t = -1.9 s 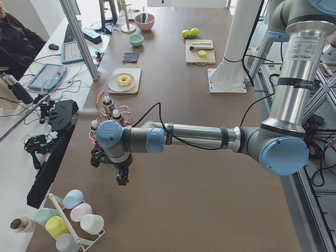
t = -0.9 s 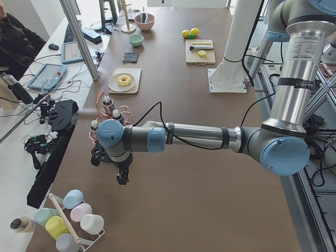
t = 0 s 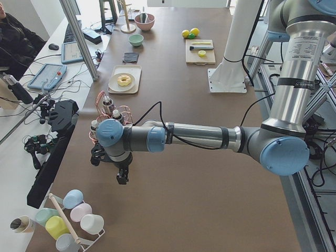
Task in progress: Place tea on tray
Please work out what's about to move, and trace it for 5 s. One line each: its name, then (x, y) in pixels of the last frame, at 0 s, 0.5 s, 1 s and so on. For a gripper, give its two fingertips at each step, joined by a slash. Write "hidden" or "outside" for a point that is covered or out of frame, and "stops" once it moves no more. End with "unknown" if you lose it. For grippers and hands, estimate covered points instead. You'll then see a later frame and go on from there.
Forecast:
robot's left gripper: (126, 181)/(130, 161) (126, 180)/(129, 160) (125, 177)/(129, 158) (125, 175)/(129, 156) (127, 170)/(132, 151) (131, 141)/(136, 125) (125, 108)/(134, 95) (120, 109)/(130, 98) (114, 118)/(122, 106) (116, 116)/(122, 105) (112, 120)/(118, 109)

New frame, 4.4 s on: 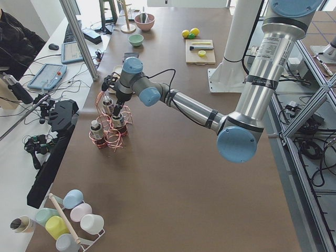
tea bottle with white cap: (119, 122) (119, 122) (119, 122) (119, 122) (119, 122) (118, 122) (116, 119) (112, 113) (117, 106) (125, 98) (134, 88)
robot's left gripper: (116, 116)/(122, 104) (113, 120)/(119, 109) (111, 117)/(115, 109) (112, 117)/(115, 111) (113, 117)/(116, 111) (114, 116)/(116, 112) (109, 110)/(111, 105) (104, 102)/(107, 97) (105, 91)/(108, 87) (122, 84)/(124, 79) (133, 74)/(135, 70)

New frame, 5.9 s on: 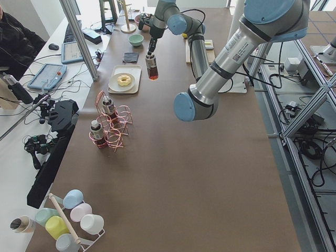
tea bottle with white cap: (152, 67) (158, 65) (163, 64) (164, 67) (165, 69) stops
robot's left gripper: (151, 55)/(151, 51) (160, 53)/(160, 50) (161, 54)/(162, 51) (163, 59)/(164, 56) (164, 61)/(164, 58) (164, 62)/(165, 55) (164, 61)/(166, 52) (155, 65)/(157, 56) (144, 91)/(148, 81) (133, 119)/(139, 108) (126, 142)/(134, 128)
robot's right gripper: (166, 7)/(167, 4) (166, 7)/(167, 4) (166, 7)/(167, 4) (166, 7)/(167, 4) (166, 7)/(167, 4) (166, 7)/(167, 4) (166, 7)/(166, 3) (165, 7)/(166, 3) (161, 6)/(162, 3) (155, 11)/(156, 7) (152, 21)/(153, 17)

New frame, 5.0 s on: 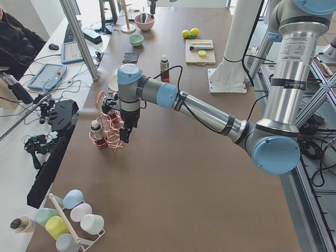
tea bottle with white cap: (165, 70) (165, 70) (165, 70) (165, 70) (165, 70) (165, 70) (165, 70) (165, 70) (164, 70) (155, 62) (142, 50)
robot's left gripper: (127, 141)/(135, 127) (125, 161)/(134, 145) (129, 172)/(136, 154) (132, 176)/(139, 157) (131, 177)/(139, 158) (131, 176)/(138, 158) (130, 177)/(137, 158) (128, 176)/(135, 157) (125, 175)/(132, 157) stops
robot's right gripper: (152, 20)/(153, 16) (153, 33)/(155, 28) (160, 41)/(162, 36) (164, 51)/(166, 45) (163, 56)/(164, 49) (164, 59)/(165, 52) (163, 62)/(164, 56) (163, 63)/(164, 58) (162, 62)/(163, 59) (155, 54)/(156, 51) (138, 40)/(139, 38)

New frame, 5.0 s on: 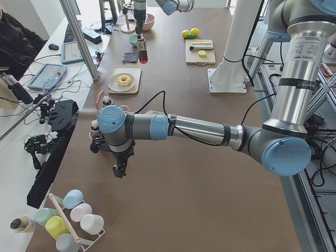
tea bottle with white cap: (142, 50) (133, 52) (124, 54) (125, 57) stops
robot's left gripper: (124, 174)/(131, 156) (121, 172)/(129, 154) (120, 172)/(128, 154) (118, 173)/(126, 154) (114, 171)/(123, 153) (112, 171)/(121, 152) (112, 171)/(121, 153) (113, 172)/(122, 154) (113, 172)/(122, 153) (113, 172)/(122, 153) (117, 176)/(125, 158)
robot's right gripper: (139, 41)/(140, 38) (123, 39)/(124, 37) (120, 47)/(121, 45) (122, 52)/(123, 49) (122, 53)/(123, 50) (121, 51)/(123, 45) (129, 37)/(132, 31) (144, 26)/(144, 19) (152, 10)/(151, 2) (157, 2)/outside (161, 3)/outside

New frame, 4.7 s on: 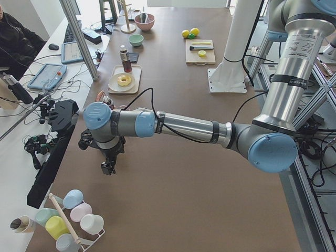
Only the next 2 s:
robot's left gripper: (114, 173)/(122, 154) (121, 180)/(128, 161) (129, 188)/(136, 169) (131, 190)/(137, 171) (131, 191)/(137, 171)

